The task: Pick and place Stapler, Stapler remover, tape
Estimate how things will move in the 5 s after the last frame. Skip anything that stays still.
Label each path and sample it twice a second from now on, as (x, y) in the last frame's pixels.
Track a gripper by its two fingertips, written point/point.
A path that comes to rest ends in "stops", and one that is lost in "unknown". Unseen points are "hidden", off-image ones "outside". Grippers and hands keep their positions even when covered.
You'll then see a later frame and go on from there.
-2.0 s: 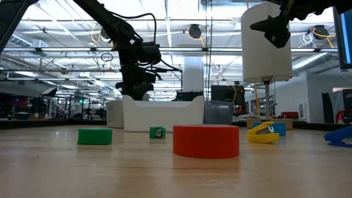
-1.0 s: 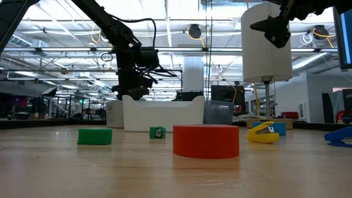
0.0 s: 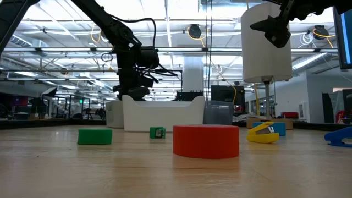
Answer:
green tape roll: (95, 136) (95, 136) (95, 136) (95, 136) (95, 136) (95, 136) (95, 136) (95, 136) (96, 136) (96, 135) (108, 83)
robot's left gripper: (132, 115)/(136, 117) (134, 83)/(138, 83) (121, 56)/(122, 51) (119, 45)/(110, 38) (108, 109)/(94, 109) (103, 118)/(92, 120) (92, 142)/(82, 148) (104, 140)/(97, 145) (92, 144)/(83, 150) (89, 152)/(86, 154) (89, 89)/(88, 88)

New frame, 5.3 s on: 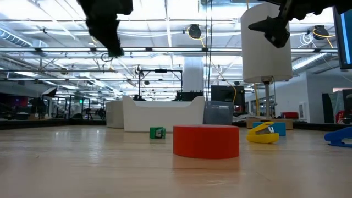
green tape roll: (115, 51) (149, 69) (156, 103) hidden hidden hidden hidden hidden hidden hidden hidden
robot's left gripper: (120, 57)/(121, 57) (156, 74)/(157, 74) (158, 103)/(160, 104) (158, 108)/(160, 108) (156, 108)/(160, 109) (162, 65)/(167, 63) (165, 40)/(170, 30) (161, 64)/(172, 51) (149, 114)/(166, 106) (148, 127)/(166, 121) (151, 136)/(169, 130)
robot's right gripper: (255, 7)/(249, 33) (248, 14)/(246, 37) (248, 14)/(246, 38) (245, 17)/(245, 40) (245, 17)/(245, 40) (245, 17)/(245, 40) (245, 17)/(245, 40) (245, 18)/(244, 40) (244, 21)/(244, 43) stops

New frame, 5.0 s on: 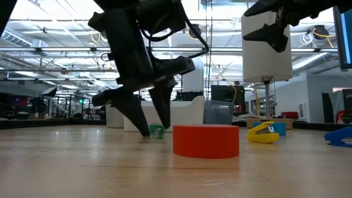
small green stapler: (156, 131) (152, 130) (139, 109) (138, 85) (147, 64) hidden hidden hidden hidden hidden hidden
robot's left gripper: (151, 136)/(169, 130) (141, 151)/(156, 148) (143, 139)/(150, 138) (143, 61)/(148, 58) (151, 63)/(154, 62) (156, 78)/(159, 76) (158, 106)/(162, 105) (155, 110)/(159, 109) (156, 110)/(160, 109) (154, 109)/(163, 107) (160, 69)/(169, 64)

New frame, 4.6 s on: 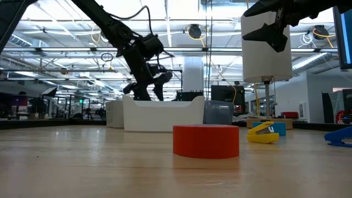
robot's left gripper: (155, 104)/(164, 102) (162, 60)/(171, 53) (176, 33)/(185, 22) (192, 21)/(202, 5) (217, 12)/outside outside (258, 58)/(269, 51) (261, 82)/(267, 82) (262, 94)/(268, 93) (265, 111)/(270, 112) (264, 119)/(269, 121)

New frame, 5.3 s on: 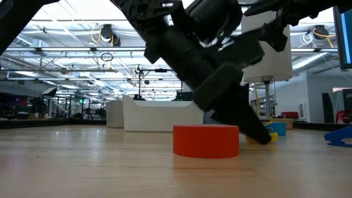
yellow staple remover: (262, 133) (262, 130) (249, 113) (204, 100) (158, 87) hidden hidden hidden hidden hidden hidden
robot's left gripper: (264, 134)/(269, 138) (266, 139)/(269, 140) (250, 99)/(254, 97) (178, 56)/(180, 57) (156, 84)/(158, 85) (152, 107)/(154, 108) (153, 109)/(155, 110) (154, 109)/(158, 110) (154, 101)/(161, 102) (167, 64)/(174, 59) (190, 40)/(193, 28)

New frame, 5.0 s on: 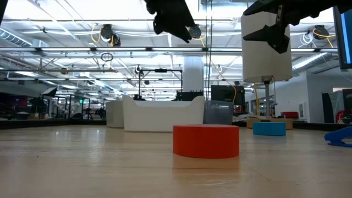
robot's left gripper: (190, 40)/(193, 28) (180, 41)/(183, 29) (141, 37)/(140, 23) (99, 38)/(92, 22) (95, 42)/(87, 27) (95, 42)/(87, 28) (95, 42)/(87, 28) (96, 42)/(87, 28) (97, 42)/(89, 29) stops
robot's right gripper: (243, 21)/(244, 44) outside/(239, 16) outside/(245, 12) outside/(258, 13) (323, 52)/(328, 58) (313, 58)/(316, 61) (314, 66)/(322, 73) (308, 64)/(321, 74) (325, 103)/(345, 115) (334, 129)/outside (323, 127)/(343, 141)

